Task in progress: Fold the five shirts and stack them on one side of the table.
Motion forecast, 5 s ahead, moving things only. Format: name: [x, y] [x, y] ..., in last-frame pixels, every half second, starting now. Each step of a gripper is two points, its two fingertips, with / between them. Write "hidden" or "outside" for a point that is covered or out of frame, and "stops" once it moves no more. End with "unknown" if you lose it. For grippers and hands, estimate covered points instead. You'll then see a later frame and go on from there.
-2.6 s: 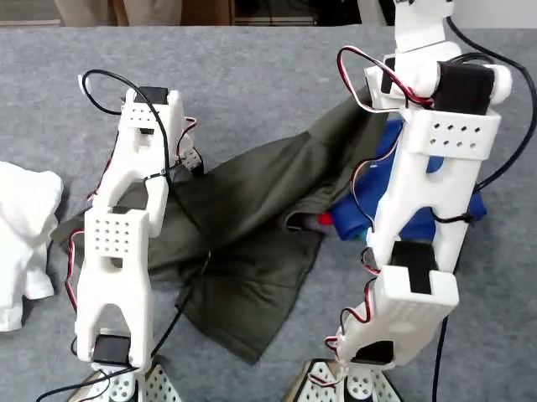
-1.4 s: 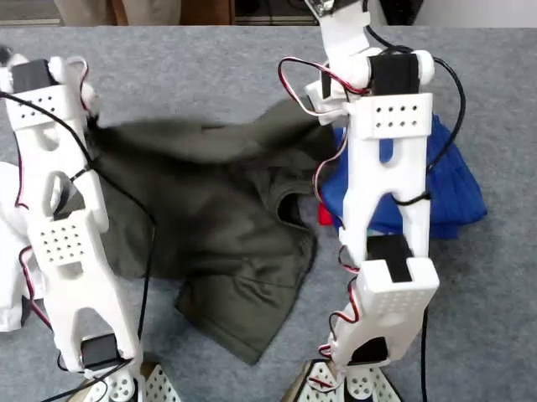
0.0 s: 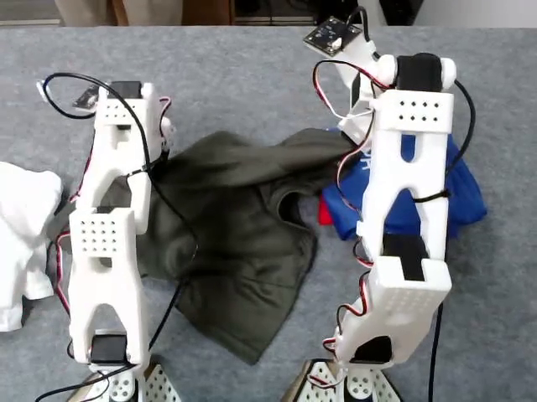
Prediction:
dark olive green shirt: [215, 228] [215, 229] [220, 237] [228, 241] [225, 241] [226, 241] [227, 241] [225, 241] [223, 241] [211, 230] [181, 184]
left gripper: [147, 174]/[154, 173] [137, 185]/[146, 184] [123, 224]/[133, 224] [118, 257]/[133, 254] [126, 219]/[163, 200] [133, 207]/[177, 183] [120, 216]/[155, 196] [99, 208]/[136, 185] [128, 206]/[153, 194] [107, 173]/[115, 171] [49, 118]/[57, 114]
right gripper: [352, 151]/[359, 147] [351, 152]/[359, 147] [350, 156]/[358, 152] [347, 161]/[355, 157] stops

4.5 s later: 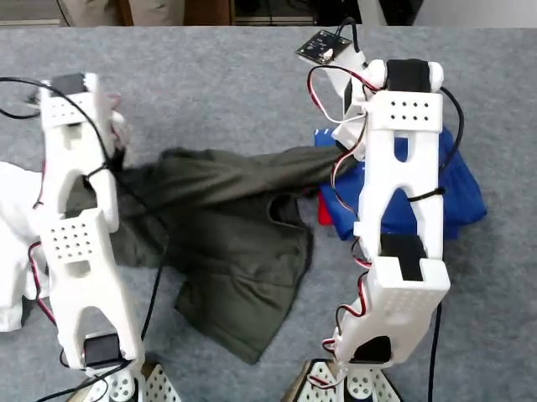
dark olive green shirt: [211, 230] [181, 184] [175, 181] [187, 191] [193, 195] [196, 197] [196, 197] [196, 197] [196, 196] [206, 200] [217, 204]
left gripper: [107, 173]/[115, 171] [49, 118]/[57, 114] [30, 124]/[39, 121] [68, 145]/[96, 132] [88, 161]/[121, 145] [100, 170]/[131, 155] [106, 171]/[125, 162] [110, 169]/[120, 165] [107, 154]/[115, 151] [73, 161]/[79, 158] [33, 174]/[35, 171]
right gripper: [347, 161]/[355, 157] [345, 158]/[352, 154] [343, 156]/[351, 152] [347, 161]/[355, 157] [348, 162]/[356, 158] [348, 162]/[356, 158] [348, 162]/[356, 158] [348, 162]/[356, 158] [348, 154]/[355, 150] [390, 112]/[401, 106] [444, 61]/[459, 53]

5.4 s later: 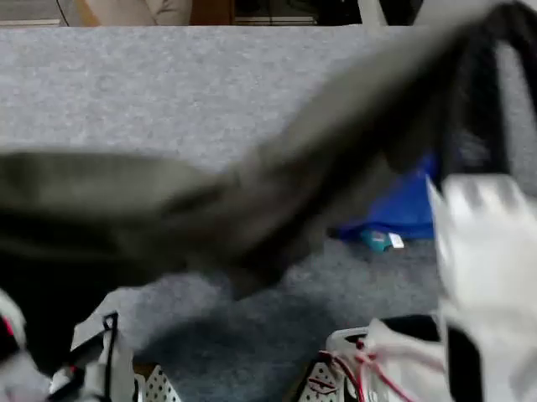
dark olive green shirt: [227, 208] [216, 278] [169, 312] [158, 320] stops
left gripper: [0, 184]/[0, 181] [1, 227]/[4, 222] [1, 226]/[10, 222] [13, 240]/[23, 235] [18, 248]/[29, 242] stops
right gripper: [487, 21]/[505, 10] [425, 134]/[446, 117] [270, 177]/[308, 149] [200, 281]/[221, 247] [181, 334]/[191, 299] [184, 342]/[190, 307] [187, 344]/[192, 311] [187, 344]/[190, 320] [181, 343]/[182, 330] [181, 344]/[181, 332] [181, 323]/[187, 298]

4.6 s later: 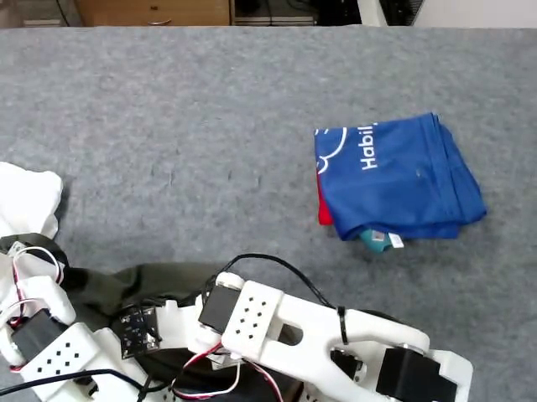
dark olive green shirt: [158, 321] [158, 321] [158, 322] [158, 322] [158, 322] [158, 322] [158, 322] [158, 320] [159, 317] [163, 301] [175, 236]
left gripper: [18, 250]/[29, 244] [18, 250]/[29, 244] [18, 250]/[29, 244] [18, 250]/[29, 244] [18, 250]/[29, 244] [17, 250]/[27, 244] [18, 250]/[29, 244] [18, 248]/[29, 242] [18, 246]/[29, 240] [13, 232]/[23, 226] [0, 166]/[2, 161]
right gripper: [181, 344]/[181, 332] [180, 318]/[188, 289] [181, 341]/[181, 309] [180, 350]/[176, 319] [180, 360]/[174, 332] [170, 353]/[167, 341] [165, 331]/[164, 321] [168, 306]/[167, 296] [170, 281]/[171, 271] [179, 234]/[181, 224] [257, 94]/[268, 80]

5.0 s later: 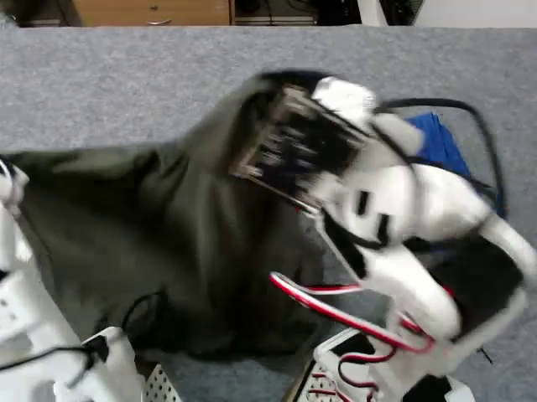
dark olive green shirt: [175, 236] [197, 151] [188, 165] [171, 203] [139, 196] [126, 175] [140, 145] [167, 150] [171, 160] [170, 172] [164, 163]
left gripper: [0, 166]/[2, 161] [0, 113]/[0, 108] [1, 131]/[2, 126] [4, 156]/[12, 150] [2, 130]/[5, 126] [2, 107]/[12, 103] outside [0, 142]/[0, 137] [6, 147]/[10, 142] [14, 153]/[23, 148] [9, 116]/[19, 111]
right gripper: [257, 94]/[268, 80] [337, 2]/[357, 0] [317, 4]/[337, 1] [234, 24]/[245, 3] [179, 17]/[188, 1] [161, 15]/[171, 7] [199, 0]/[212, 0] [299, 0]/[315, 0] [266, 0]/[281, 0] [200, 0]/[212, 0] [174, 10]/[185, 2]

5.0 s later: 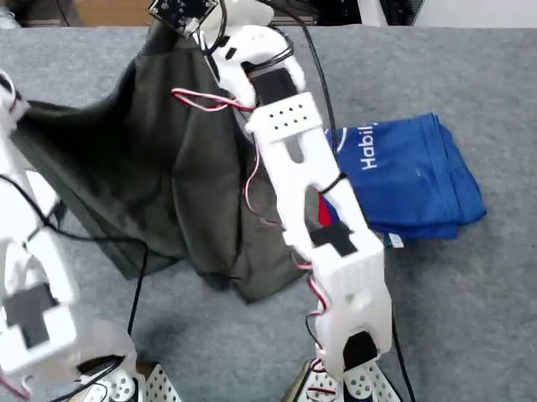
dark olive green shirt: [164, 163] [172, 138] [161, 127] [178, 136] [195, 145] [214, 161] [239, 212] [268, 225] [242, 196] [217, 167] [214, 168]
left gripper: [9, 116]/[19, 111] [22, 59]/[31, 53] [0, 54]/[0, 49] [0, 104]/[0, 98] [0, 153]/[0, 148] [0, 190]/[0, 185] [0, 209]/[0, 204] [0, 244]/[2, 237] [1, 184]/[13, 172] [2, 125]/[25, 107] [40, 140]/[66, 122]
right gripper: [174, 10]/[185, 2] [201, 0]/[212, 0] [200, 0]/[211, 0] [252, 0]/[268, 0] [304, 0]/[324, 0] [385, 1]/[408, 0] [427, 18]/[453, 12] [450, 68]/[472, 55] [341, 37]/[359, 30] [233, 6]/[245, 5] [227, 7]/[237, 4]

